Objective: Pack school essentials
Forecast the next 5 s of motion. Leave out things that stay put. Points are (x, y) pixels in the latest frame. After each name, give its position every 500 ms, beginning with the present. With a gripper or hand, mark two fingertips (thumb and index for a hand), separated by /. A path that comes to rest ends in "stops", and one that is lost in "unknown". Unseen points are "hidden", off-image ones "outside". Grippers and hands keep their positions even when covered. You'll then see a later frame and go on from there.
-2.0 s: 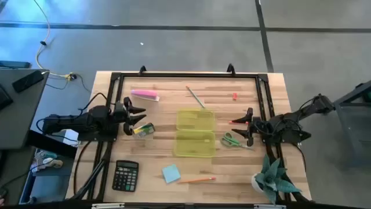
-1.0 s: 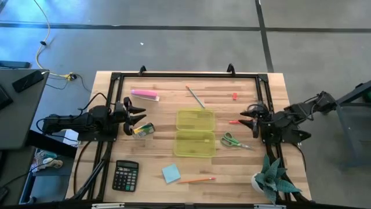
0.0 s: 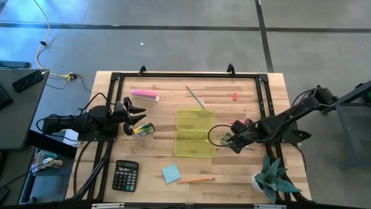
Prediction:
green-handled scissors: (234, 142) (234, 142) (234, 142) (234, 142) (233, 141) (233, 142) (233, 140) (233, 138) (231, 136) (217, 134) (200, 140)
robot's right gripper: (231, 140)/(235, 134) (227, 142)/(230, 136) (226, 143)/(229, 137) (226, 143)/(229, 137) (226, 142)/(229, 136) (227, 140)/(231, 134) (228, 139)/(230, 136) (228, 138)/(229, 136) (226, 137)/(227, 135) (207, 130)/(208, 127) (191, 142)/(191, 139)

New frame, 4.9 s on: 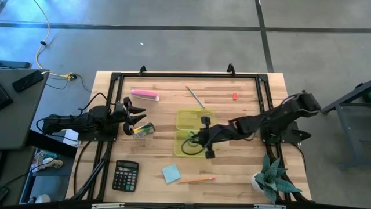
green-handled scissors: (201, 139) (196, 145) (195, 146) (193, 146) stops
teal tape roll: hidden (33, 200) (53, 165) (57, 164) (61, 162) stops
human hand: outside (32, 200)/(42, 196) (56, 169)/(64, 163) (57, 168)/(67, 162) (59, 166)/(70, 161) outside outside outside outside outside outside
robot's left gripper: (146, 111)/(146, 115) (146, 111)/(146, 115) (146, 111)/(146, 115) (146, 110)/(146, 116) (147, 108)/(148, 119) (145, 103)/(147, 114) (155, 99)/(158, 111) (163, 114)/(164, 126) (170, 126)/(170, 140) (172, 137)/(172, 151) (170, 150)/(170, 164)
robot's right gripper: (192, 141)/(192, 139) (189, 144)/(189, 141) (189, 144)/(189, 139) (193, 139)/(193, 133) (209, 126)/(210, 119) (218, 121)/(220, 115) (221, 118)/(223, 113) (232, 110)/(235, 104) (233, 114)/(235, 109) stops

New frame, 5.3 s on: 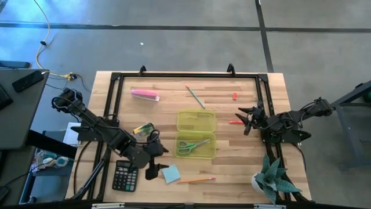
robot's left gripper: (168, 152)/(169, 166) (170, 153)/(170, 167) (169, 146)/(171, 161) (171, 151)/(174, 165) (168, 154)/(173, 167) (168, 160)/(172, 173) (167, 166)/(171, 179) (166, 166)/(170, 181) stops

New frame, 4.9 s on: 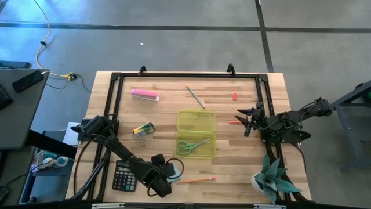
blue sticky note pad: (171, 174) (171, 173) (172, 173) (172, 172) (175, 172) (183, 167) (192, 158) (201, 150) (204, 149) (199, 147) (199, 146)
robot's left gripper: (167, 166)/(171, 182) (167, 166)/(170, 181) (167, 168)/(170, 180) (167, 167)/(169, 179) (172, 167)/(174, 179) (184, 154)/(181, 166) (193, 143)/(190, 154) (201, 143)/(197, 154) (203, 141)/(200, 153) (204, 139)/(200, 154) (200, 137)/(196, 153)

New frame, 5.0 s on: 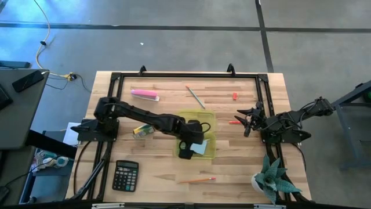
robot's left gripper: (200, 137)/(196, 153) (185, 135)/(182, 151) (166, 130)/(164, 147) (162, 129)/(160, 146) (162, 126)/(161, 143) stops
robot's right gripper: (235, 116)/(237, 111) (234, 116)/(237, 111) (234, 116)/(236, 111) (234, 116)/(236, 111) (234, 116)/(236, 111) (234, 115)/(236, 111) (235, 118)/(235, 113) (226, 139)/(227, 134) (223, 162)/(223, 155) (218, 179)/(217, 173) (214, 183)/(213, 176)

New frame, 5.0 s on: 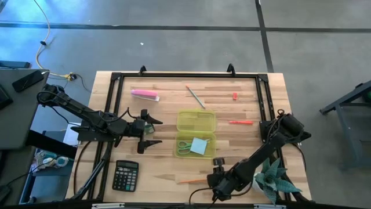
orange pencil: (197, 181) (197, 181) (197, 181) (197, 179) (199, 165) (194, 143) (195, 145) (195, 146) (195, 148) stops
robot's left gripper: (163, 124)/(162, 141) (163, 124)/(162, 141) (163, 124)/(162, 141) (163, 124)/(162, 141) (163, 124)/(162, 141) (163, 124)/(162, 141) (163, 124)/(162, 141) (163, 124)/(162, 141) (163, 124)/(162, 141) (162, 113)/(165, 130) (162, 94)/(168, 109)
robot's right gripper: (214, 183)/(213, 176) (211, 180)/(211, 174) (212, 179)/(212, 178) (214, 177)/(214, 176) (211, 159)/(211, 158) (210, 141)/(210, 140) (211, 142)/(211, 141) (210, 142)/(210, 141) (211, 143)/(210, 138) (214, 133)/(214, 128) (218, 124)/(219, 118)

